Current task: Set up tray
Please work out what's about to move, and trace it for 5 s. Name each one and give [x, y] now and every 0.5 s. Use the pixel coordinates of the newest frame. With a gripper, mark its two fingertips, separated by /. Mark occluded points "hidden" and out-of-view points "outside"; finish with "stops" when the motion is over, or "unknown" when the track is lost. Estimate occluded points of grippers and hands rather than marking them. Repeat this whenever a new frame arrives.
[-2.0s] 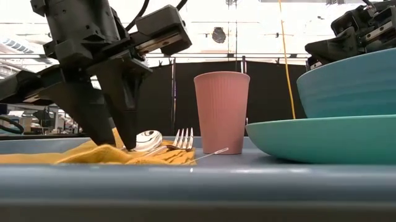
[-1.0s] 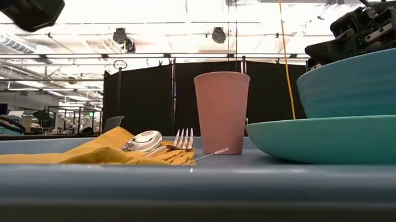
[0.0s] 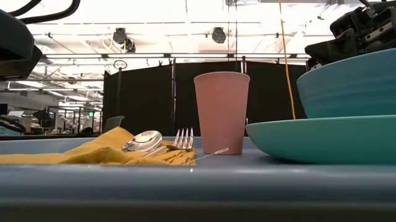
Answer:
knife with cream handle: hidden hidden hidden [89, 99] [58, 146] [36, 156] [36, 157] [36, 157] [69, 153] stops
yellow cloth napkin: [105, 153] [105, 153] [105, 153] [105, 153] [105, 154] [94, 152] [90, 152] [90, 152] [84, 152] stops
metal spoon: [137, 144] [137, 144] [137, 144] [137, 144] [150, 144] [142, 144] stops
metal fork: [170, 147] [170, 147] [170, 147] [170, 147] [171, 147] [161, 147] stops
robot's left gripper: outside outside [56, 93]/[67, 89] [106, 101]/[118, 95] [75, 162]/[90, 157] [29, 166]/[47, 160] [43, 190]/[59, 187] [24, 187]/[85, 171] [72, 89]/[95, 75] [130, 98]/[131, 98] [113, 129]/[109, 133]

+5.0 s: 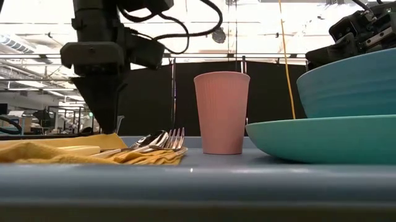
knife with cream handle: [69, 153] [69, 153] [68, 153] [66, 153] [57, 154] [54, 153] [49, 153] stops
yellow cloth napkin: [84, 152] [84, 152] [82, 153] [80, 154] [75, 155] [80, 155] [87, 155] [89, 154] stops
metal spoon: [140, 144] [140, 144] [138, 145] [137, 145] [129, 146] [132, 145] [139, 144] [141, 144] [144, 144] stops
metal fork: [161, 147] [161, 147] [160, 147] [158, 147] [151, 147] [153, 147] [158, 147] [160, 147] stops
blue-grey tray: [198, 169] [198, 169] [197, 169] [196, 170] [191, 173] stops
pink cup: [222, 112] [222, 112] [221, 112] [220, 112] [214, 112] stops
robot's left gripper: [113, 129]/[109, 133] [114, 134]/[112, 135] [119, 132]/[118, 134] [109, 150]/[107, 152] [105, 151]/[103, 152] [113, 150]/[113, 150] [122, 147]/[122, 147] [132, 141]/[131, 142] [165, 83]/[164, 84] [144, 43]/[144, 43] [112, 41]/[112, 41]
robot's right gripper: [305, 65]/[305, 65] [305, 65]/[305, 65] [305, 65]/[305, 65] [305, 66]/[305, 66] [305, 66]/[305, 66] [305, 66]/[305, 66] [305, 66]/[305, 66] [305, 66]/[305, 66] [305, 62]/[305, 62] [306, 60]/[306, 60] [307, 42]/[307, 42]

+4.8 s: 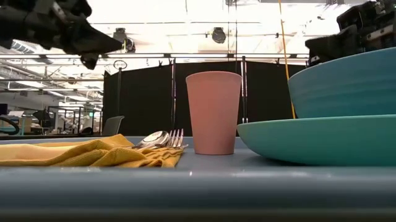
robot's left gripper: [122, 44]/[122, 44] [100, 53]/[100, 53] [95, 61]/[95, 61] [92, 60]/[92, 60] [89, 46]/[89, 46] [89, 46]/[89, 46] [89, 48]/[89, 47] [91, 43]/[88, 41] stops
robot's right gripper: [304, 53]/[304, 53] [311, 38]/[311, 38] [316, 37]/[316, 37] [311, 40]/[311, 40] [312, 47]/[312, 47] [311, 54]/[311, 54] stops

